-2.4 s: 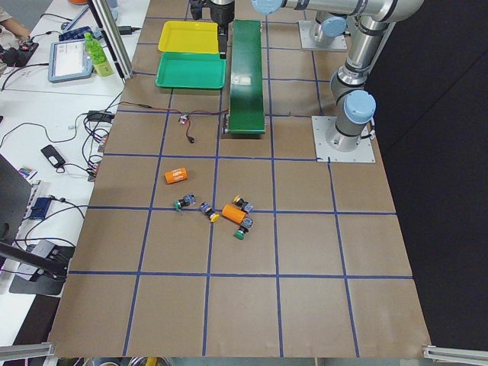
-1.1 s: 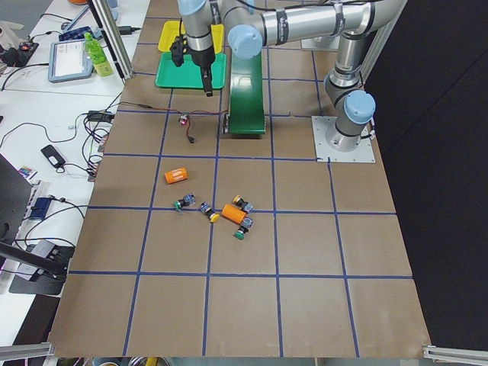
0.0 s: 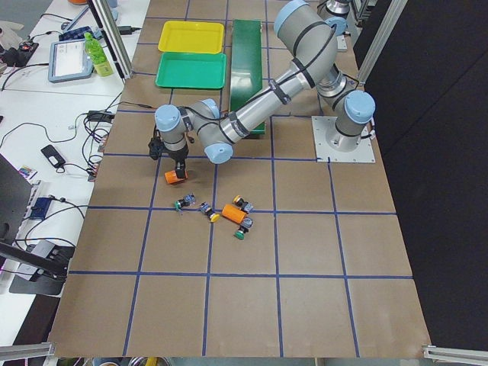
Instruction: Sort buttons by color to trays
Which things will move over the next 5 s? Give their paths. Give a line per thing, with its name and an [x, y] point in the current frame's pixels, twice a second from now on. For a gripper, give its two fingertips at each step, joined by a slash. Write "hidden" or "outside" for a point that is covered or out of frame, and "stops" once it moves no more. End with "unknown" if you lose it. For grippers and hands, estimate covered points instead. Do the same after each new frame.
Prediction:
orange cylinder with white print: [176, 175] [177, 177] [177, 177] [182, 165] [198, 146] [221, 122] [241, 102] [244, 106] [245, 108] hidden hidden
robot's left gripper: [184, 177]/[185, 159] [183, 186]/[184, 168] [182, 185]/[182, 168] [185, 176]/[184, 166] [208, 139]/[202, 131] [238, 106]/[230, 101] [251, 101]/[241, 99] [253, 107]/[242, 105] [248, 115]/[231, 109] [239, 154]/[226, 141] [211, 194]/[205, 174]

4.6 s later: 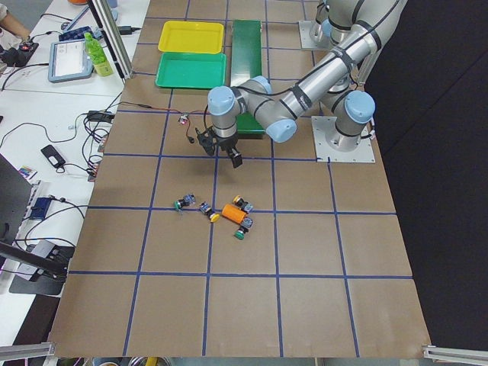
orange cylinder with white print: hidden hidden [246, 95] [246, 93] [246, 90] [246, 88] hidden [247, 83] [247, 81] [246, 79] [246, 77]
green push button: [185, 202] [185, 202] [185, 202] [186, 201] [192, 187] [204, 152] [226, 119] [242, 105] stops
robot's left gripper: [236, 166]/[225, 150] [202, 198]/[198, 178] [188, 211]/[186, 191] [188, 210]/[185, 193] [194, 199]/[193, 192] [206, 159]/[203, 152] [232, 120]/[230, 114] [246, 109]/[245, 104] [243, 114]/[241, 103] [231, 140]/[229, 123] [209, 188]/[215, 168]

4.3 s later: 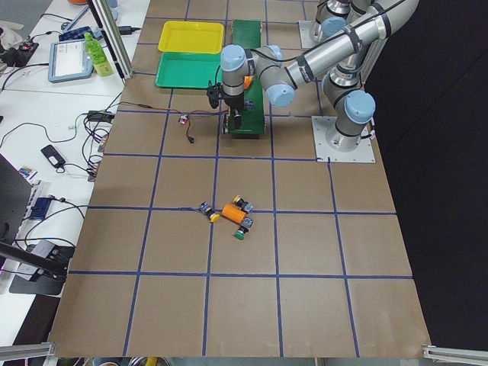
orange cylinder with white print: [246, 80] [246, 78] [246, 75] [246, 73] [246, 70] hidden hidden [246, 63] hidden hidden hidden
green push button: [243, 105] [243, 103] [243, 100] [243, 97] [243, 94] [243, 92] [243, 89] [243, 86] [243, 84] [243, 82] [243, 79]
yellow push button: [210, 212] [210, 212] [210, 212] [210, 212] [210, 210] [217, 170] [225, 131] [235, 111] [238, 107] stops
robot's left gripper: [237, 128]/[233, 111] [218, 173]/[220, 154] [198, 207]/[208, 188] [200, 214]/[212, 196] [207, 219]/[213, 211] [210, 200]/[214, 193] [223, 141]/[224, 135] [236, 112]/[236, 107] [240, 116]/[240, 108] [236, 120]/[234, 105] [233, 154]/[233, 135]

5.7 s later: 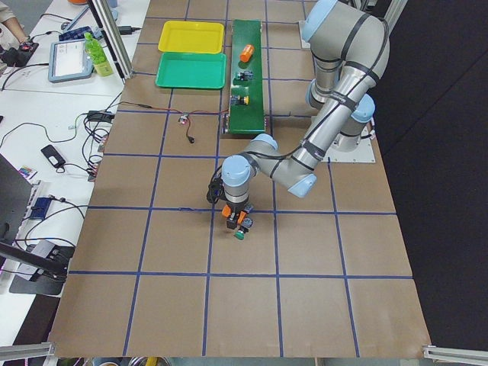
green push button: [243, 75] [243, 73] [243, 71] [243, 69] hidden hidden hidden hidden hidden [243, 55] [235, 48]
yellow push button: [239, 100] [239, 98] [239, 95] [239, 92] [239, 89] [239, 87] [239, 84] [240, 82] [240, 79] [240, 77] [240, 74]
plain orange cylinder: [233, 213] [231, 219] [229, 196] [227, 170] [233, 138] [244, 103] [248, 104] [248, 102] [248, 100] [247, 97] [247, 95]
robot's left gripper: [235, 224]/[242, 204] [232, 231]/[240, 213] [231, 226]/[236, 216] [229, 187]/[233, 176] [236, 138]/[239, 129] [244, 112]/[251, 105] [244, 110]/[254, 106] [240, 109]/[257, 105] [234, 115]/[252, 108] [241, 158]/[255, 143] [241, 192]/[250, 173]
robot's right gripper: outside outside outside [241, 2]/outside [242, 8]/outside [240, 13]/[242, 3] [239, 27]/[242, 17] [242, 47]/[244, 36] [244, 55]/[247, 44] [248, 60]/[250, 49] [247, 58]/[248, 54]

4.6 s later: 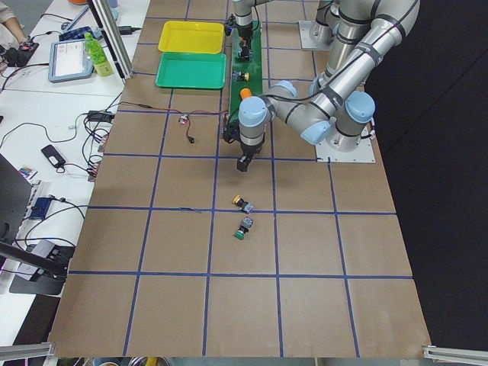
orange cylinder with white print: hidden hidden hidden [246, 27] [246, 26] [247, 24] [247, 22] [247, 19] [248, 17] [249, 15] [251, 15]
green push button: [243, 55] [233, 46] [222, 37] [209, 36] [196, 45] [195, 50] [195, 56] stops
yellow push button: [240, 76] [240, 74] [240, 71] [240, 69] [240, 66] hidden hidden hidden hidden hidden [240, 52]
plain orange cylinder: [247, 97] [247, 94] [247, 92] [247, 89] [247, 87] hidden hidden hidden hidden hidden [247, 71]
yellow push button: [243, 204] [243, 204] [243, 204] [244, 201] [246, 192] [247, 155] [247, 119] [248, 102] [247, 101] stops
robot's left gripper: [244, 168]/[256, 151] [240, 197]/[248, 177] [238, 210]/[248, 191] [242, 210]/[249, 196] [245, 198]/[248, 190] [241, 144]/[242, 136] [249, 111]/[248, 104] [249, 111]/[247, 101] [245, 115]/[242, 99] [249, 160]/[244, 142] [253, 204]/[243, 184]
robot's right gripper: [247, 60]/[250, 50] [247, 58]/[248, 53] [232, 43]/[233, 40] [206, 41]/[207, 38] [198, 52]/[200, 48] [198, 59]/[200, 56] [198, 59]/[200, 53] [198, 43]/[202, 34] [216, 23]/[220, 13] [231, 30]/[235, 20] [234, 44]/[237, 35]

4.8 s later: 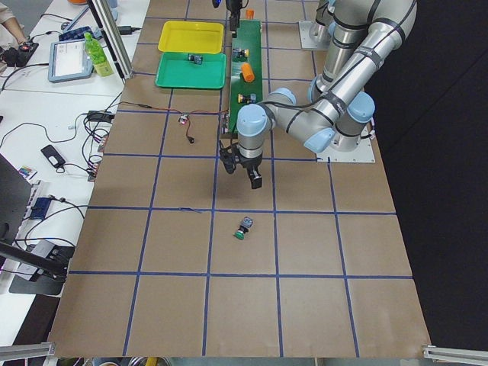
yellow push button: [240, 53] [240, 51] [240, 49] [234, 45] [220, 39] [206, 33] [198, 32] stops
plain orange cylinder: [247, 72] [247, 70] [247, 68] [247, 65] [247, 63] [247, 61] [247, 59] hidden hidden hidden hidden
yellow push button: [246, 98] [246, 96] [246, 93] [246, 90] [246, 88] [246, 85] [246, 84] hidden hidden hidden hidden
green push button: [243, 228] [243, 228] [243, 228] [243, 220] [243, 204] [243, 188] [242, 151] [241, 103] [242, 100] [243, 97] [243, 96]
robot's left gripper: [254, 187]/[246, 167] [251, 218]/[238, 199] [257, 232]/[242, 217] [253, 231]/[242, 220] [250, 225]/[243, 219] [251, 197]/[244, 189] [244, 139]/[240, 131] [244, 103]/[243, 96] [246, 102]/[245, 95] [247, 101]/[247, 91] [238, 82]/[240, 67]
robot's right gripper: [235, 38]/[238, 28] [234, 49]/[237, 39] [236, 53]/[238, 46] [233, 46]/[234, 43] [210, 25]/[212, 22] [195, 25]/[197, 21] [197, 29]/[199, 22] [210, 7]/outside outside outside outside

